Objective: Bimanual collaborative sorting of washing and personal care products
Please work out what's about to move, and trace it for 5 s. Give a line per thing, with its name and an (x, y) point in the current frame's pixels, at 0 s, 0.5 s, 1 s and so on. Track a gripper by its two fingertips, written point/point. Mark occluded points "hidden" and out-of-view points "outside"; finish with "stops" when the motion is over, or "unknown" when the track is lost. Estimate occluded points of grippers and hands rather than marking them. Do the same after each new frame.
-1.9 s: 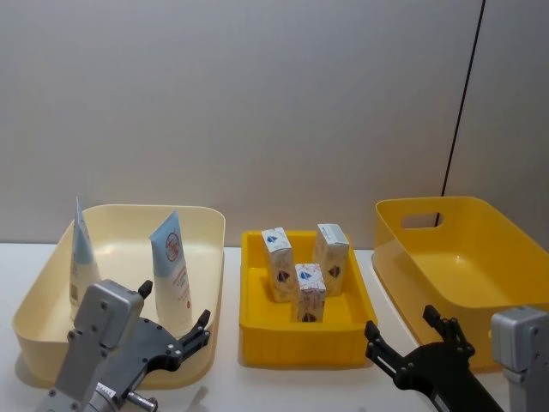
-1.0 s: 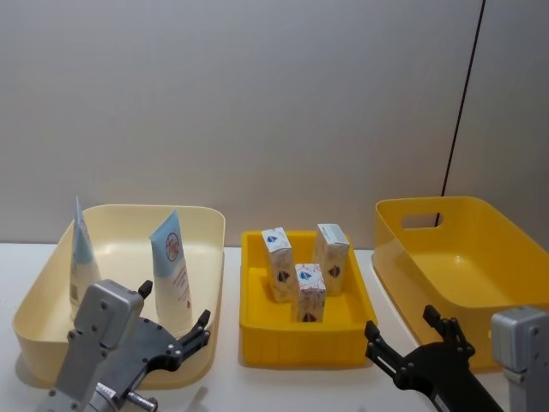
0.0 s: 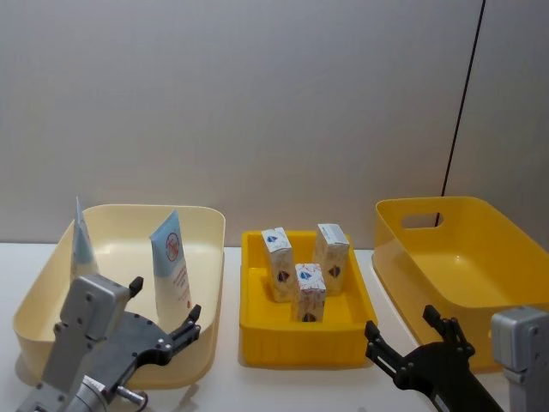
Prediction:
blue and white cleanser tube: (172, 273) (172, 273) (172, 273) (172, 273) (172, 273) (171, 267) (169, 258) (166, 249) (194, 234) (230, 217) (283, 236)
left gripper: (139, 280)/(197, 308) (132, 274)/(188, 298) (128, 268)/(181, 289) (131, 260)/(182, 278) (139, 250)/(189, 265) (147, 240)/(189, 253) (153, 232)/(183, 241) (158, 223)/(177, 230) (187, 208)/(204, 214) (221, 192)/(240, 197) (276, 210)/(294, 215)

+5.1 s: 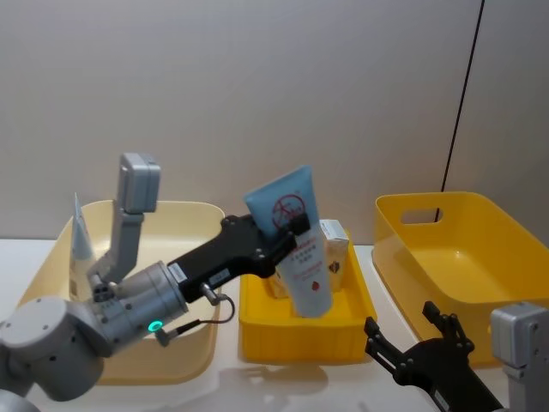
blue and white cleanser tube: (295, 242) (305, 251) (299, 250) (298, 249) (298, 249) (298, 249) (298, 249) (298, 249) (303, 249) (322, 241) (375, 218)
left gripper: (287, 215)/(305, 221) (298, 225)/(317, 231) (294, 224)/(312, 230) (292, 223)/(310, 229) (292, 223)/(310, 229) (292, 223)/(310, 229) (292, 223)/(310, 229) (292, 223)/(311, 229) (290, 217)/(316, 232) (284, 210)/(324, 238) (284, 209)/(326, 239)
right gripper: (370, 320)/(429, 305) (368, 324)/(427, 308) (350, 324)/(407, 305) (324, 313)/(380, 294) (295, 300)/(351, 279) (278, 290)/(336, 268) (279, 287)/(333, 268) (287, 285)/(327, 271) (292, 284)/(329, 272) (312, 274)/(346, 265) (361, 249)/(396, 243)

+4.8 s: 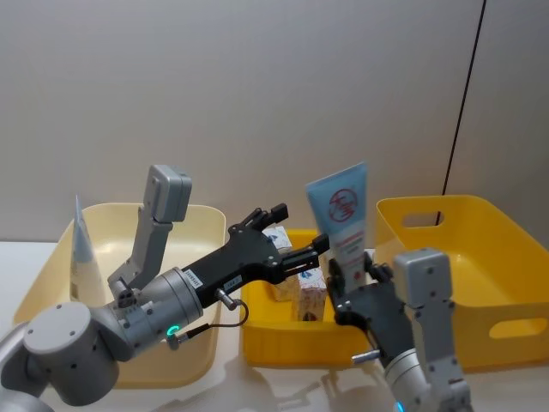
blue and white cleanser tube: (343, 231) (423, 199) (495, 176) (526, 190) (515, 215) (478, 273) (463, 296) stops
left gripper: (284, 209)/(326, 240) (284, 208)/(326, 238) (284, 206)/(326, 236) (284, 206)/(326, 236) (284, 206)/(326, 236) (284, 208)/(326, 239) (283, 210)/(325, 241) (280, 212)/(323, 243) (264, 223)/(308, 254) (227, 247)/(275, 278) (189, 269)/(242, 299)
right gripper: (332, 264)/(365, 256) (405, 228)/(442, 225) (472, 202)/(511, 202) (504, 214)/(543, 214) (495, 239)/(534, 241) (478, 251)/(537, 254) (470, 245)/(538, 249) (469, 228)/(536, 231) (454, 232)/(520, 233) (419, 269)/(482, 263) (387, 304)/(448, 292)

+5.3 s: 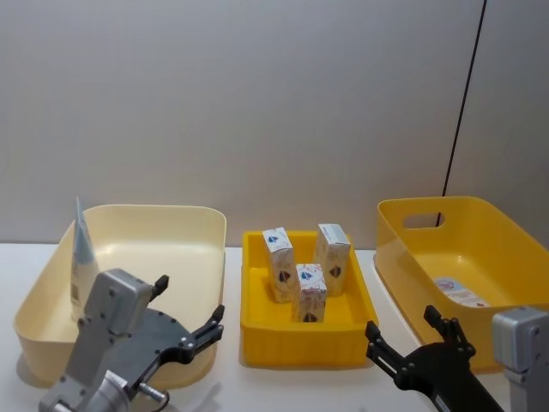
pink and white soap box: (309, 298) (309, 298) (309, 298) (309, 298) (309, 298) (309, 298) (308, 297) (309, 293) (321, 279) (381, 243) (453, 202)
left gripper: (165, 279)/(220, 309) (149, 283)/(208, 313) stops
right gripper: (371, 324)/(431, 309) (370, 324)/(430, 309) (357, 309)/(414, 292) (334, 297)/(388, 280) (309, 287)/(360, 270) (290, 287)/(338, 269) (283, 292)/(330, 279) (290, 286)/(329, 279) (305, 267)/(342, 264) (367, 229)/(404, 229) (441, 187)/(477, 189)

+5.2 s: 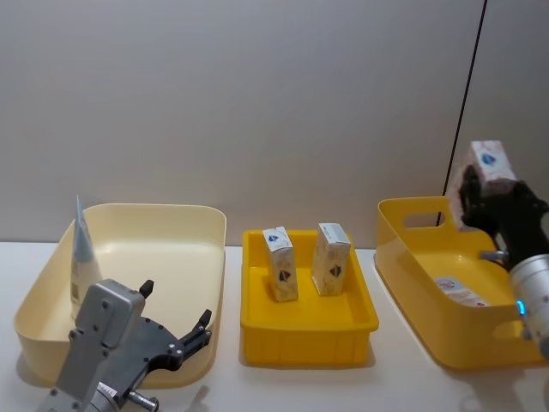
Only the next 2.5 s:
pink and white soap box: (481, 185) (502, 222) (488, 256) hidden (465, 298) (465, 298)
right gripper: (470, 170)/(507, 173) (489, 205)/(526, 208) (473, 239)/(510, 241) (450, 257)/(497, 256) (440, 254)/(498, 252) (441, 229)/(503, 228)

